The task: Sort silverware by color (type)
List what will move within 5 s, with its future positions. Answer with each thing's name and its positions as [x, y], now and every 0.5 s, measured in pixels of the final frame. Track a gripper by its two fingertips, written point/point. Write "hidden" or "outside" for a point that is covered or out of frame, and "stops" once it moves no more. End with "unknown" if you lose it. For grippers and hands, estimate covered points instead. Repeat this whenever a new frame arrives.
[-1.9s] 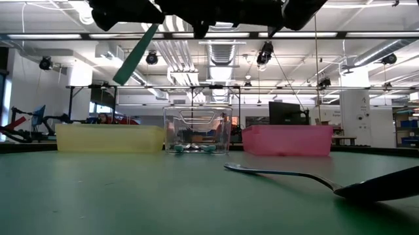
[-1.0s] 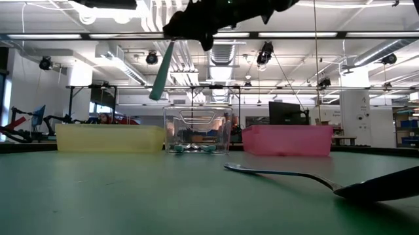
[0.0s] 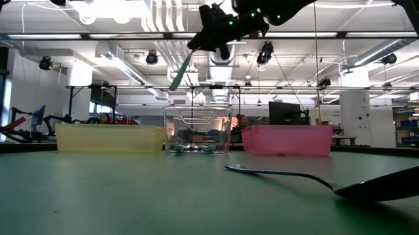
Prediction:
teal-handled utensil: [183, 68] [185, 78] [187, 87] [190, 102] [193, 118] [195, 128] [193, 130] [194, 132] stops
robot's right gripper: [189, 45]/[189, 45] [175, 61]/[175, 61] [182, 65]/[182, 65] [189, 89]/[189, 90] [187, 101]/[187, 101] [189, 110]/[189, 110] stops

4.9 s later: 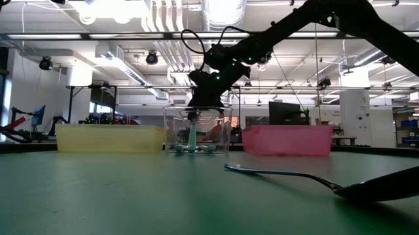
teal-handled utensil: [192, 134] [192, 135] [192, 136] [192, 137] [192, 141] [191, 146] stops
robot's right gripper: [187, 110]/[190, 113] [186, 109]/[190, 113] [186, 109]/[192, 114] [186, 109]/[192, 114] [186, 109]/[193, 115] [187, 112]/[194, 117] [187, 112]/[194, 117] [190, 90]/[197, 96] [224, 29]/[231, 44] outside/[280, 11] outside

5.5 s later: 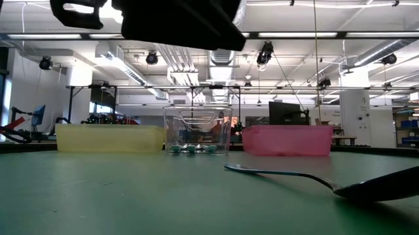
silver metal spoon: [331, 183] [331, 183] [331, 183] [331, 183] [331, 183] [328, 183] [313, 167] [277, 102] [195, 85] [152, 87] [123, 101]
robot's left gripper: [239, 45]/[220, 46] [289, 109]/[270, 114] [303, 140]/[286, 148] [305, 171]/[290, 178] [303, 179]/[293, 182] [302, 180]/[300, 180] [303, 175]/[303, 175] [275, 114]/[275, 114] [189, 83]/[189, 83] [150, 91]/[150, 91] [127, 103]/[127, 103]
robot's right gripper: outside outside outside outside outside outside outside outside outside outside [257, 8]/[258, 15]

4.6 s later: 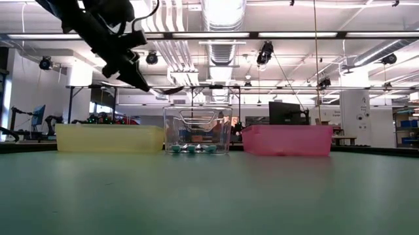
silver metal spoon: [145, 88] [119, 104] [104, 116] [105, 125] [107, 135] [108, 142] hidden hidden hidden hidden hidden
robot's left gripper: [149, 90]/[149, 90] [123, 105]/[123, 105] [113, 125]/[113, 125] [117, 134]/[117, 134] [122, 135]/[122, 135] [124, 132]/[123, 133] [129, 123]/[130, 123] [137, 114]/[137, 114] [155, 69]/[155, 69] [160, 52]/[160, 51] [164, 24]/[164, 22]
robot's right gripper: outside [256, 13]/[257, 19] [253, 24]/[255, 29] [252, 26]/[254, 32] [250, 25]/[252, 31] [250, 25]/[253, 31] [249, 24]/[252, 31] [248, 23]/[253, 31] [264, 48]/[272, 56] [307, 68]/[318, 77] [369, 83]/[380, 91]

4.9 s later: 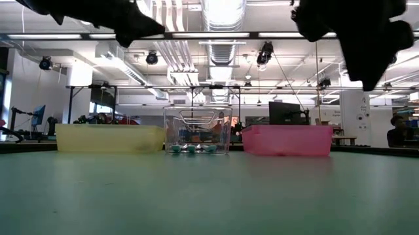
wooden-handled fork: hidden hidden hidden hidden hidden hidden hidden hidden hidden [351, 92] [265, 70]
robot's left gripper: [164, 34]/[164, 32] outside outside outside stops
robot's right gripper: [356, 81]/[367, 89] outside outside outside outside outside outside outside outside [333, 87]/[335, 88] [247, 59]/[249, 60]

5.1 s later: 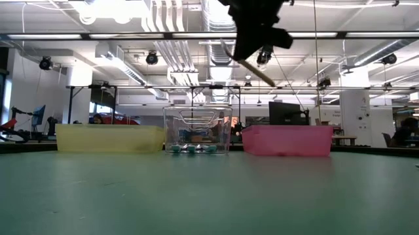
wooden-handled fork: [248, 66] [257, 93] [283, 113] [292, 124] [293, 131] [293, 140] hidden hidden hidden hidden hidden
robot's right gripper: [239, 61]/[240, 62] [247, 89]/[248, 89] [278, 112]/[279, 112] [289, 125]/[290, 125] [290, 130]/[291, 130] [294, 141]/[295, 141] [291, 144]/[292, 144] [290, 144]/[292, 144] [284, 138]/[293, 137] [262, 89]/[269, 91] [262, 49]/[270, 58]

